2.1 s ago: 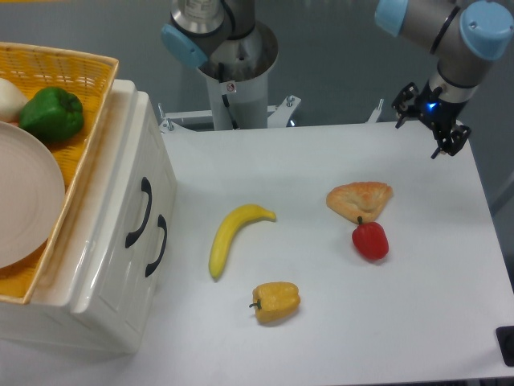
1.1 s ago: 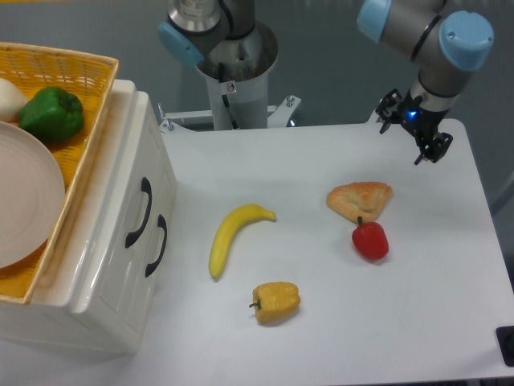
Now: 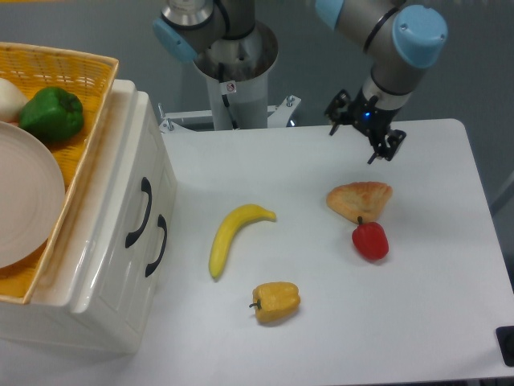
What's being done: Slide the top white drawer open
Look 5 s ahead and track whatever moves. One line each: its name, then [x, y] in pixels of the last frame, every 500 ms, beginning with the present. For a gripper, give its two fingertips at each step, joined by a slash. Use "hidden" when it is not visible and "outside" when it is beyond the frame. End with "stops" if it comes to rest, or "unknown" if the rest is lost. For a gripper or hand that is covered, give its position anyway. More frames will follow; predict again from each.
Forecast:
gripper: [369, 158]/[334, 131] [326, 175]/[287, 153] [275, 186]/[233, 169] [227, 202]/[183, 183] [196, 217]/[152, 194] [187, 221]/[143, 197] [188, 224]/[143, 201] [189, 230]/[145, 207] [184, 231]/[140, 207] [182, 234]/[138, 211] [182, 237]/[139, 214]

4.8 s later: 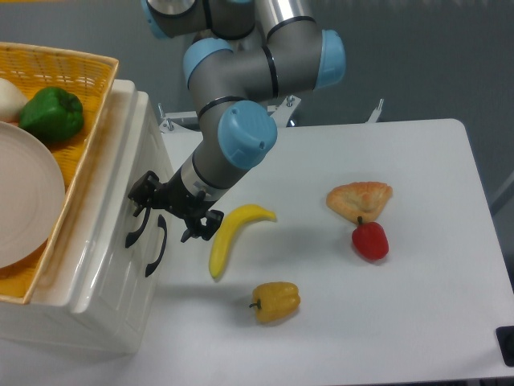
top white drawer: [71, 206] [71, 206] [71, 206] [72, 206] [74, 206] [79, 207] [86, 209] [96, 211] [107, 212] [119, 214] [129, 217]
gripper: [182, 236]/[139, 213] [181, 237]/[138, 213] [185, 238]/[142, 214] [190, 238]/[147, 215] [191, 238]/[148, 215] [192, 241]/[148, 218] [203, 243]/[160, 221] [215, 243]/[171, 222] [229, 243]/[184, 224] [243, 243]/[197, 225] [252, 246]/[206, 229]

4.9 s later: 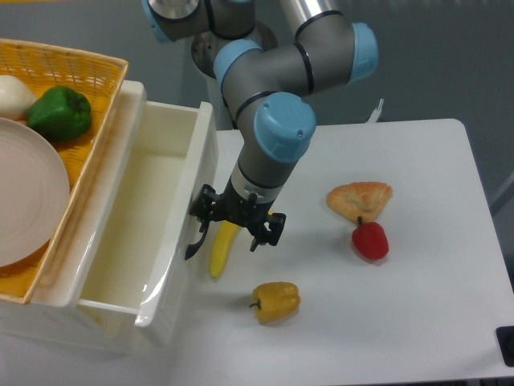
top white drawer: [128, 216] [138, 218] [147, 220] [155, 221] [160, 222] stops
gripper: [250, 246]/[204, 229] [264, 245]/[218, 228] [272, 250]/[226, 234] [281, 251]/[235, 234] [288, 252]/[241, 236] [286, 253]/[240, 237] [287, 255]/[241, 238] [299, 252]/[252, 236] [339, 242]/[292, 225] [371, 229]/[327, 207] [401, 221]/[364, 191]

